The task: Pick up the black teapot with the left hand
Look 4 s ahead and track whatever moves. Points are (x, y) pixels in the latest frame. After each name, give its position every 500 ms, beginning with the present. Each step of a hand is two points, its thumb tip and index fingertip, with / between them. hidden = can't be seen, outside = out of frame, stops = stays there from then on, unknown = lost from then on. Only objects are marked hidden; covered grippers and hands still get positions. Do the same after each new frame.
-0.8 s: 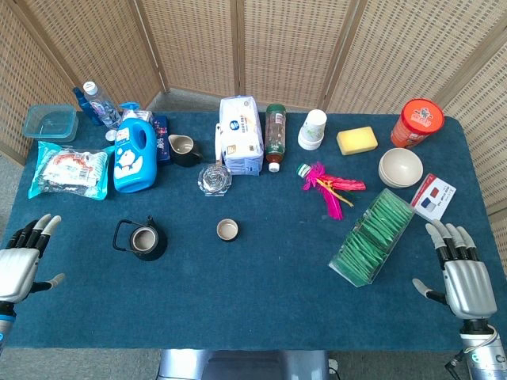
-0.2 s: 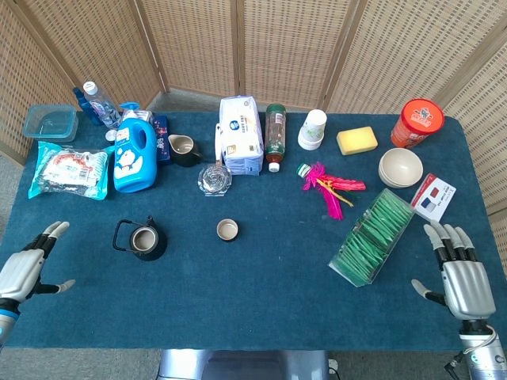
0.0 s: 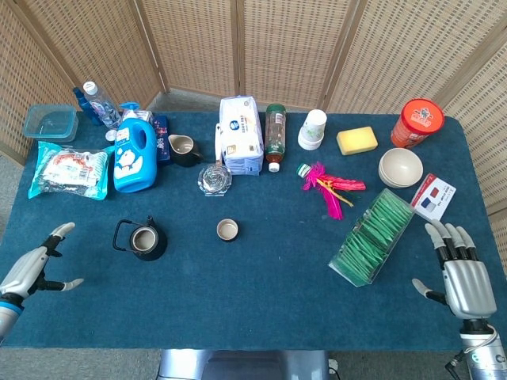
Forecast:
black teapot: (145, 240) (145, 240) (145, 240) (145, 240) (143, 245) (139, 253) (132, 243) (133, 232) (142, 221)
left robot hand: (82, 280)/(74, 225) (99, 259)/(95, 211) (114, 247)/(114, 205) (126, 242)/(126, 203) (128, 233)/(134, 208) (127, 222)/(139, 218) (131, 217)/(143, 222) (143, 214)/(154, 222) (160, 211)/(168, 221)

